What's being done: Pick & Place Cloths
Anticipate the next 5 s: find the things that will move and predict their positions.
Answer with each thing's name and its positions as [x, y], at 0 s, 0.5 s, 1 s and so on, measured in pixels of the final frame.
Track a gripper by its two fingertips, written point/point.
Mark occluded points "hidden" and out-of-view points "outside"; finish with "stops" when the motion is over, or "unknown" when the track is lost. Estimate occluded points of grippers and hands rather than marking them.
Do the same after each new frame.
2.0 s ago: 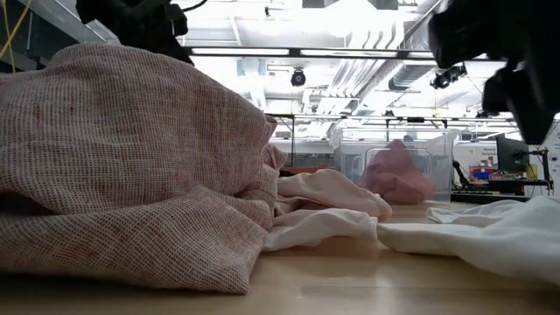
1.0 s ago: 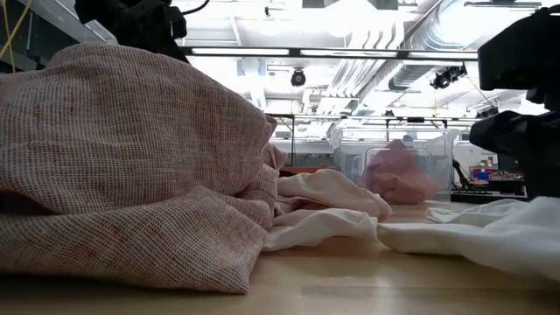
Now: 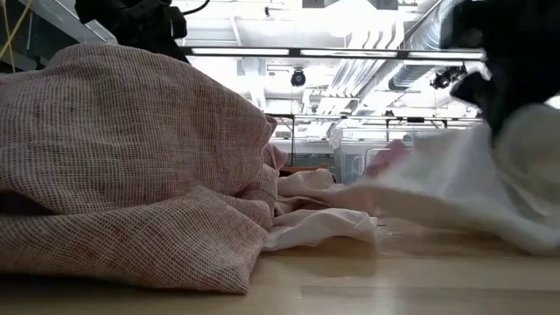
white cloth with label: [477, 184] [392, 83] [382, 54] [393, 104] [389, 147] [389, 166] stops
robot's left gripper: [195, 84]/[194, 64] [194, 84]/[193, 64] [195, 84]/[194, 64] [195, 84]/[194, 64] [195, 84]/[194, 64] [192, 87]/[191, 67] [191, 87]/[190, 67] [191, 88]/[190, 67] [178, 76]/[155, 51] [189, 51]/[148, 29] [195, 110]/[148, 99]
robot's right gripper: [485, 142]/[484, 142] [407, 57]/[407, 58] [396, 34]/[397, 34] [399, 83]/[399, 83] [392, 125]/[393, 125] [388, 155]/[389, 155] [382, 140]/[391, 141] [388, 100]/[400, 104] [398, 61]/[408, 65] [410, 69]/[417, 74] [407, 60]/[414, 66]

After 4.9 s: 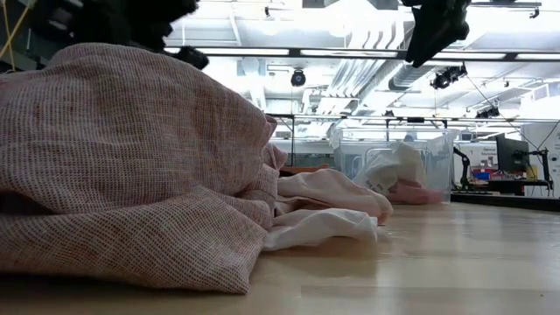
large pink woven cloth: [130, 173] [128, 171] [127, 170] [132, 172] [139, 175] [144, 173] [166, 151] [221, 65] [227, 27] [210, 25] [192, 40]
peach cloth: [306, 197] [306, 197] [301, 196] [292, 195] [290, 195] [292, 195] [311, 194] [311, 188] [306, 188] stops
long off-white cloth: [193, 227] [193, 227] [188, 225] [182, 220] [181, 219] [186, 219] [201, 220] stops
small white cloth: hidden hidden hidden [352, 204] [350, 203] [351, 203] [372, 203] stops
robot's left gripper: [198, 102]/[153, 90] [182, 146]/[128, 135] [191, 155]/[125, 143] [196, 166]/[146, 169] [191, 188]/[151, 196] [171, 178]/[168, 178] [210, 78]/[207, 78] outside outside outside outside
robot's right gripper: [408, 62]/[414, 67] [407, 58]/[413, 64] [407, 58]/[413, 64] [407, 55]/[414, 62] [411, 46]/[416, 56] stops

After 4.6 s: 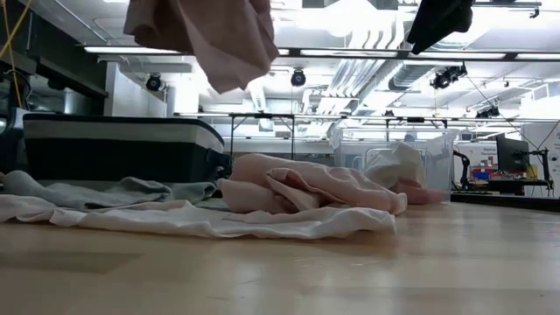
large pink woven cloth: [206, 26] [189, 43] [172, 60] [161, 81] [123, 82] [114, 107] [138, 123] [140, 134] [140, 131] stops
dark basket with pale stripe: [123, 156] [123, 156] [123, 156] [123, 156] [123, 156] [123, 156] [135, 157] stops
robot's left gripper: outside outside outside [160, 30]/[161, 31] [124, 47]/[125, 46] [120, 109]/[122, 109] [139, 144]/[140, 145] [118, 172]/[120, 173] [118, 158]/[128, 162] [124, 128]/[135, 131] [135, 108]/[148, 112]

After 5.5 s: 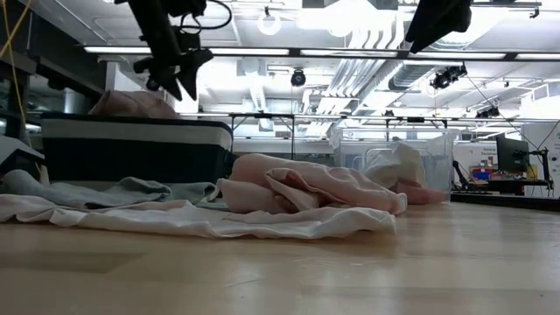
robot's left gripper: [185, 96]/[197, 96] [197, 115]/[210, 114] [200, 118]/[213, 114] [205, 135]/[217, 131] [211, 135]/[213, 134] [199, 111]/[199, 111] [162, 126]/[162, 126] [149, 155]/[149, 155] [160, 135]/[161, 134] [151, 113]/[152, 112] [151, 105]/[152, 105]

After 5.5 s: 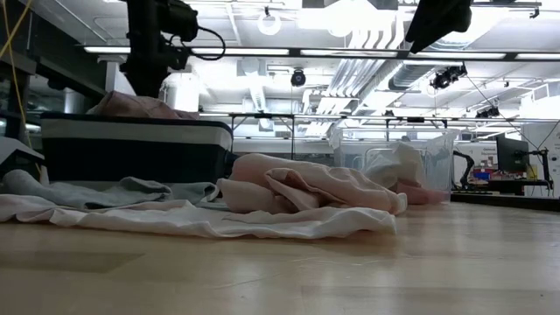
large pink woven cloth: [140, 126] [140, 126] [140, 126] [141, 129] [143, 133] [143, 132] [143, 131] [140, 134] [137, 137] stops
robot's left gripper: [149, 104]/[156, 104] [155, 80]/[159, 80] [149, 68]/[149, 68] [147, 117]/[147, 117] [139, 140]/[139, 140] [158, 95]/[158, 95] [198, 88]/[198, 88] [168, 136]/[168, 136] [151, 170]/[151, 170] [160, 148]/[160, 148] [158, 111]/[166, 112]

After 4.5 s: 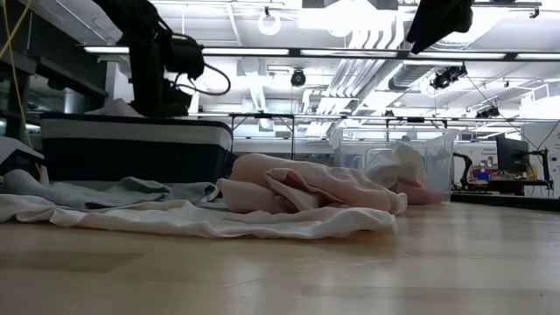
small white cloth: [372, 203] [372, 203] [372, 203] [372, 203] [368, 200] [363, 196] [359, 192] [327, 129] [306, 79] [294, 78] [285, 115]
robot's left gripper: [160, 148]/[160, 148] [158, 111]/[166, 112] [164, 73]/[173, 68] [176, 67]/[184, 59] [175, 60]/[184, 53] [175, 60]/[184, 53] [174, 67]/[183, 60] [185, 68]/[193, 61] stops
robot's right gripper: [409, 43]/[414, 54] [409, 43]/[414, 54] [406, 67]/[402, 79] [403, 116]/[396, 123] [406, 180]/[393, 175] [394, 212]/[387, 204] [378, 193]/[378, 193] [332, 67]/[332, 67] [314, 3]/[314, 3] [302, 24]/[302, 24] [295, 72]/[295, 72]

